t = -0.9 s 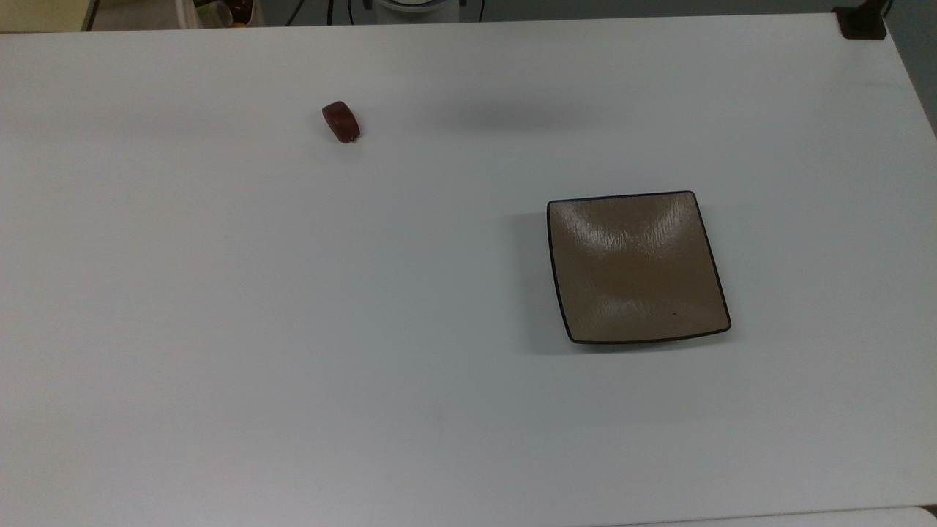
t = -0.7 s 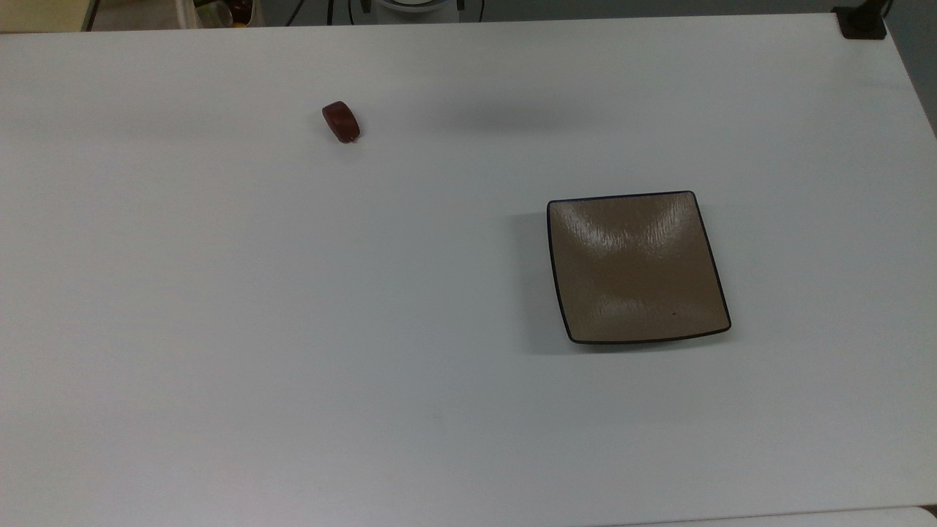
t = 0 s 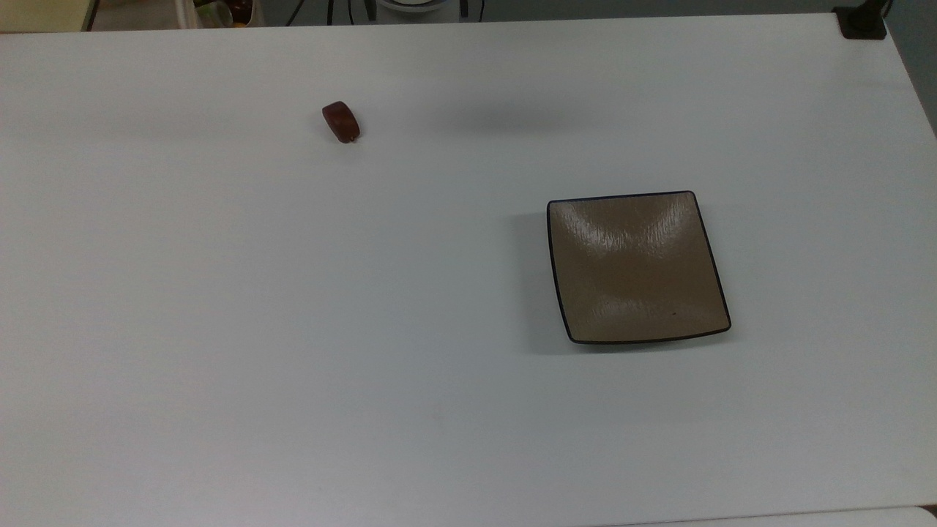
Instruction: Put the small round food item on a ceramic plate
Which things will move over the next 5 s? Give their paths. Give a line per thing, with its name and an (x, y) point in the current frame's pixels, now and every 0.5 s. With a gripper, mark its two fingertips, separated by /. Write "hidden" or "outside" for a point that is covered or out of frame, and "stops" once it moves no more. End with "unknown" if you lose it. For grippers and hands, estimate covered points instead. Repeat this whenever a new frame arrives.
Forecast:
small reddish-brown food item: (341, 122) (341, 122) (341, 122) (341, 122) (341, 122) (341, 122) (341, 122) (341, 121) (338, 117) (378, 102) (462, 103)
gripper: (376, 14)/(460, 12) (380, 45)/(453, 18) (366, 74)/(433, 49) (344, 99)/(406, 76) (331, 114)/(387, 92) (324, 124)/(377, 103) (322, 130)/(370, 110) (333, 124)/(348, 118) (325, 123)/(340, 118) (361, 101)/(378, 96) (451, 100)/(470, 97)

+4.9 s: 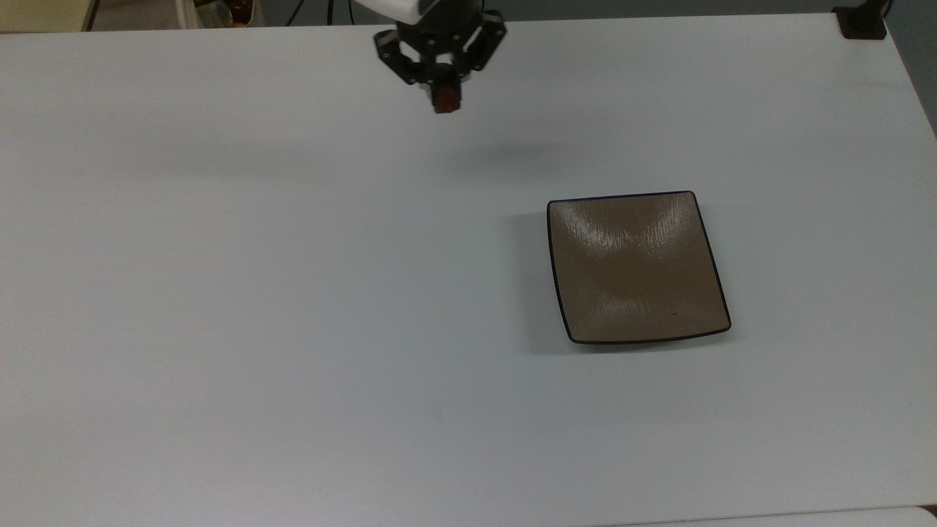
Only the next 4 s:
small reddish-brown food item: (445, 94) (535, 144) (611, 198) (635, 240) (636, 264) (634, 278) stops
gripper: (434, 98)/(453, 94) (513, 136)/(532, 134) (605, 205)/(624, 203) (627, 253)/(645, 251) (622, 268)/(652, 264) (598, 271)/(667, 263) (532, 200)/(611, 198) (422, 49)/(505, 58) (392, 22)/(474, 24)

